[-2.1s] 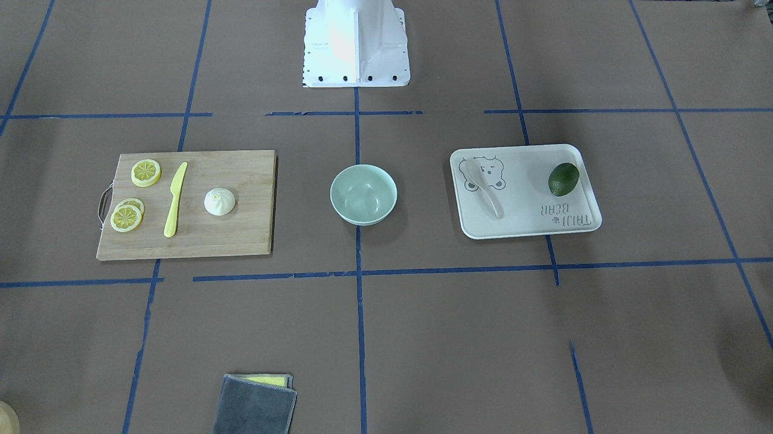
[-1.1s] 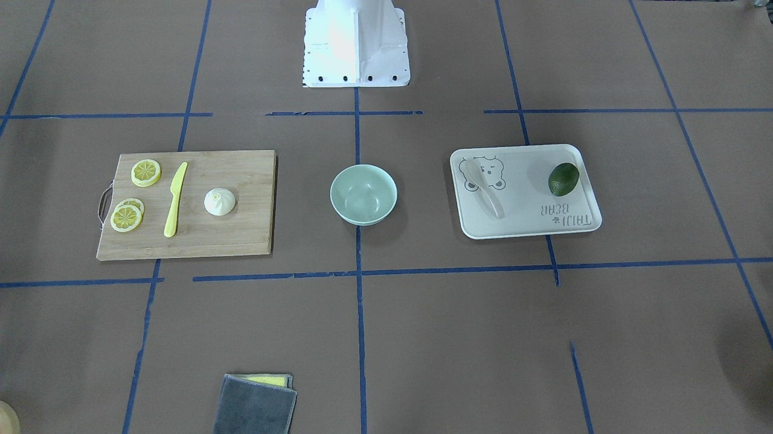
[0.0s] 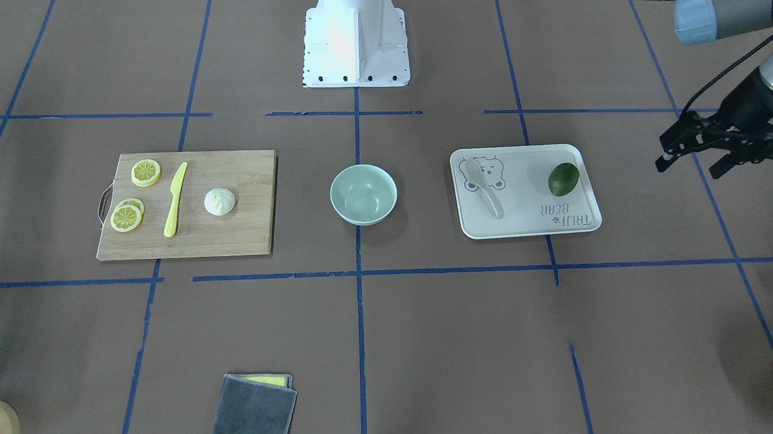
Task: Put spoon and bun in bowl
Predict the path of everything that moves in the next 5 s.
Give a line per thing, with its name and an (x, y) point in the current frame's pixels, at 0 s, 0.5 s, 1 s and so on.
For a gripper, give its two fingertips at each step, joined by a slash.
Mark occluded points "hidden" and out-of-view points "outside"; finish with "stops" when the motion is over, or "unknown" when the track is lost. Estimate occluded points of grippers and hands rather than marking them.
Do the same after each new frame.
white spoon: (482, 187) (482, 187) (482, 187) (482, 187) (484, 187) (486, 188) (491, 187) (491, 186) (464, 186) (437, 186) (418, 188)
robot's left gripper: (649, 179)/(602, 179) (567, 177)/(527, 184) (523, 189)/(487, 200) (509, 194)/(477, 204) (498, 192)/(471, 201) (491, 196)/(481, 199) (488, 194)/(482, 196) (504, 204)/(497, 206) (485, 202)/(479, 204) (446, 200)/(440, 202) (418, 199)/(412, 200)
robot's right gripper: outside outside (17, 162)/outside (45, 162)/outside (48, 162)/outside (53, 162)/(1, 168) (69, 165)/(17, 171) (146, 172)/(97, 176) (216, 186)/(170, 189) (233, 194)/(189, 197) (244, 199)/(202, 201)

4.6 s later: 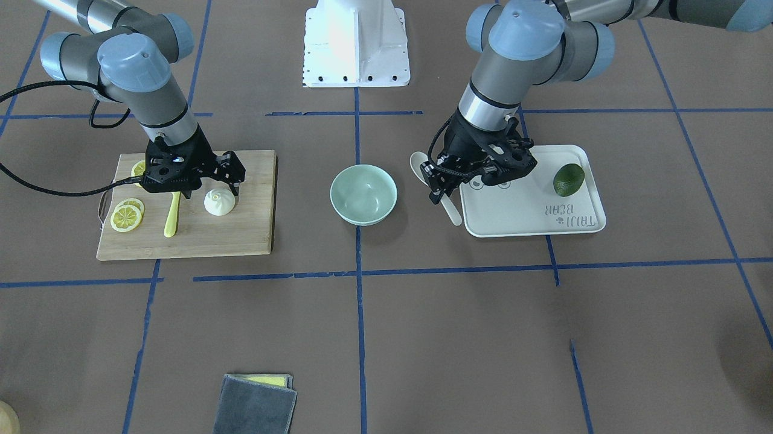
white spoon: (434, 186) (415, 189) (397, 192) (383, 199) (372, 207) stops
white bun: (220, 201) (220, 203) (221, 206) (221, 205) (221, 204) (250, 201) (292, 197) (336, 192) (367, 187) stops
robot's left gripper: (440, 200)/(434, 202) (413, 199)/(406, 201) (398, 207)/(392, 209) (387, 210)/(381, 212) (380, 210)/(370, 212) (404, 202)/(367, 210) (470, 207)/(426, 213) (535, 209)/(487, 212) (608, 213)/(556, 214) (705, 214)/(647, 212) outside/(745, 189)
robot's right gripper: (236, 195)/(192, 197) (244, 200)/(202, 202) (231, 206)/(213, 207) (222, 206)/(216, 206) (222, 205)/(216, 206) (246, 201)/(242, 202) (300, 202)/(296, 203) (355, 194)/(351, 195) (375, 187)/(351, 191) (383, 181)/(339, 188) (337, 181)/(288, 187)

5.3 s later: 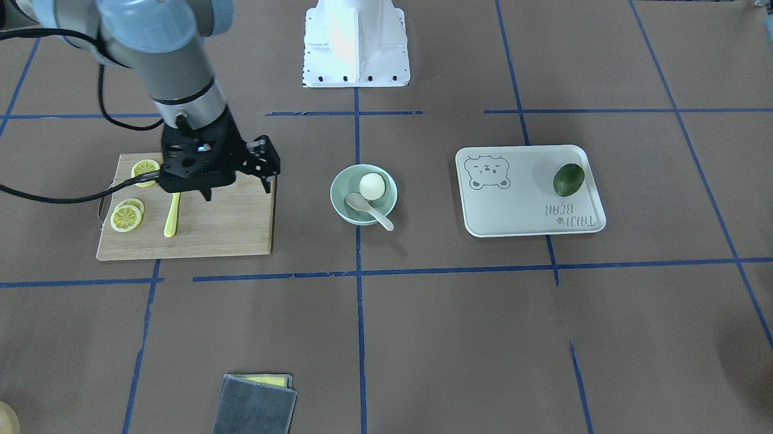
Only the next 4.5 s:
robot's right gripper: (268, 191)/(214, 198) (97, 206)/(35, 219) outside outside outside outside stops

